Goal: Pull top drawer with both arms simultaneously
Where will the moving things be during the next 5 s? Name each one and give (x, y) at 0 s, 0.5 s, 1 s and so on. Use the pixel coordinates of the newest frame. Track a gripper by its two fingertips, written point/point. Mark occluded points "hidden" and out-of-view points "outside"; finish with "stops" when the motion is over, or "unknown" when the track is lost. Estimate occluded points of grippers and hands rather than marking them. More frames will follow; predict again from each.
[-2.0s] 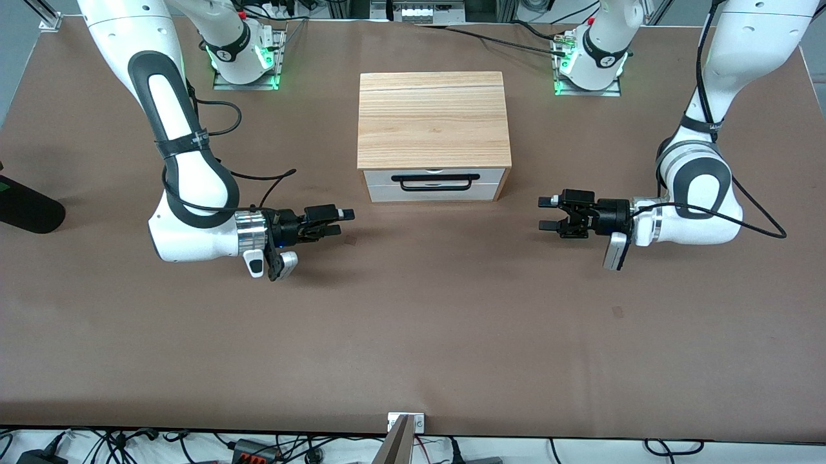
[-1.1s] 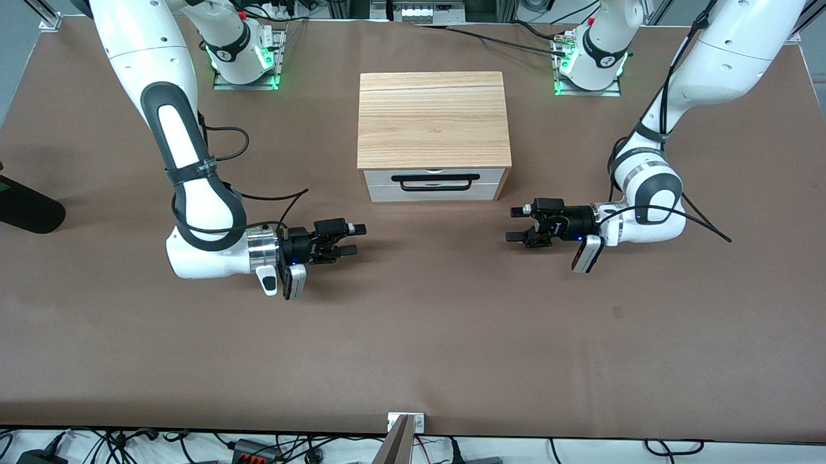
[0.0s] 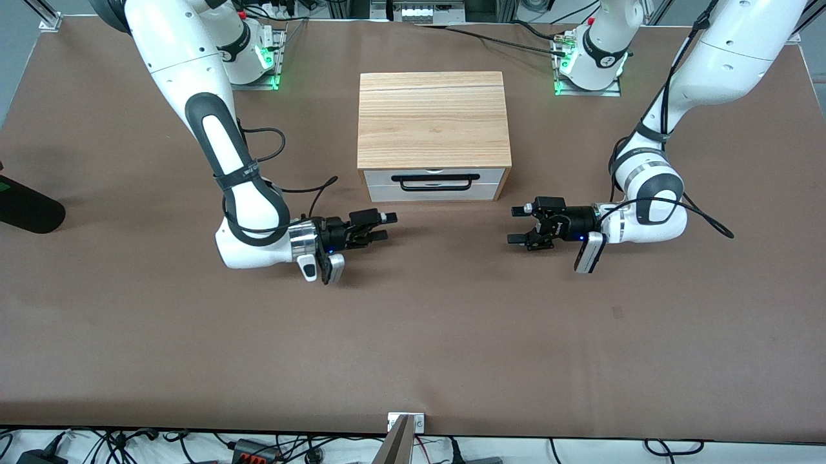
robot's left gripper: (511, 213)/(507, 239) (507, 212)/(503, 236) (505, 219)/(501, 239) (483, 214)/(479, 231) (485, 220)/(481, 237) (490, 222)/(487, 239) (493, 223)/(491, 240) (489, 216)/(486, 234) (480, 206)/(477, 224) (472, 193)/(468, 207) (467, 193)/(464, 200)
robot's right gripper: (388, 233)/(397, 217) (397, 209)/(398, 193) (394, 201)/(393, 185) (397, 198)/(396, 182) (398, 198)/(397, 182) (398, 198)/(397, 182) (398, 199)/(397, 182) (397, 201)/(397, 184) (408, 191)/(409, 175) (413, 186)/(414, 180) (413, 185)/(414, 182)

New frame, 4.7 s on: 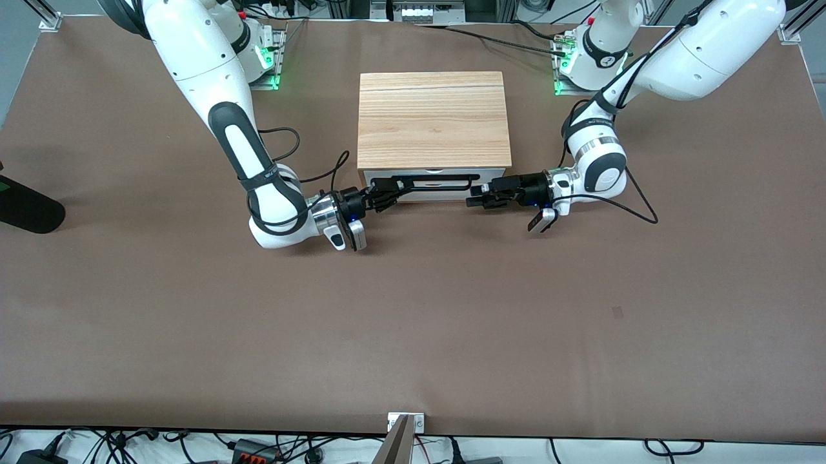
white-fronted top drawer with black handle: (434, 137) (434, 137) (434, 137) (434, 137) (434, 137) (434, 137) (434, 144) (435, 159) (434, 175) (433, 182) (432, 184)
robot's left gripper: (470, 192)/(466, 203) (465, 193)/(463, 198) (465, 191)/(463, 197) (465, 186)/(463, 192) (465, 187)/(463, 191) (465, 188)/(464, 190) (467, 194)/(466, 197) (469, 211)/(468, 214) (472, 227)/(472, 230) (470, 236)/(471, 240) (471, 232)/(472, 245)
robot's right gripper: (413, 185)/(414, 182) (413, 186)/(414, 182) (413, 186)/(414, 183) (414, 186)/(414, 183) (414, 186)/(414, 183) (414, 186)/(414, 183) (415, 194)/(416, 190) (417, 212)/(417, 208) (420, 230)/(420, 226) (417, 239)/(418, 235) (402, 264)/(407, 249)

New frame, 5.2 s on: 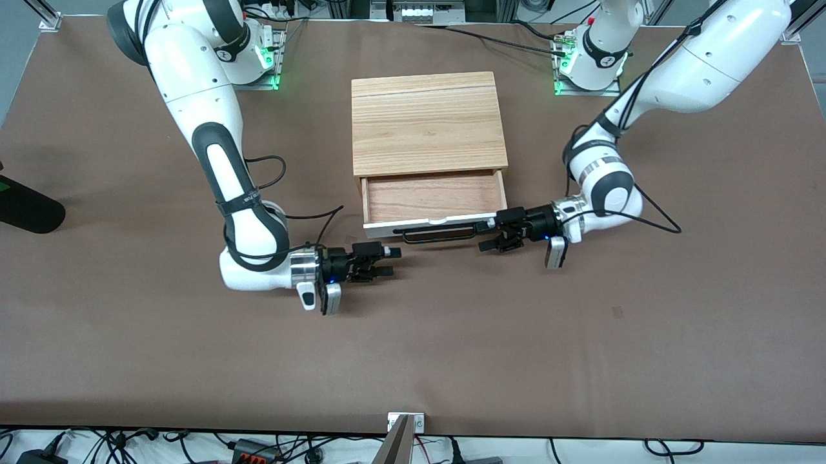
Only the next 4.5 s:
robot's left gripper: (476, 230)/(478, 248) (511, 247)/(520, 266) (554, 246)/(571, 269) (611, 235)/(635, 258) (671, 216)/(709, 237) (715, 200)/(767, 208) (717, 199)/(770, 201) (706, 197)/(762, 199) (712, 174)/(763, 176) (714, 159)/(766, 163)
robot's right gripper: (394, 269)/(402, 252) (365, 276)/(382, 260) (286, 254)/(317, 239) (192, 237)/(232, 231) (82, 227)/(133, 226) (43, 206)/(95, 209) (59, 190)/(108, 191) (59, 175)/(109, 176) stops

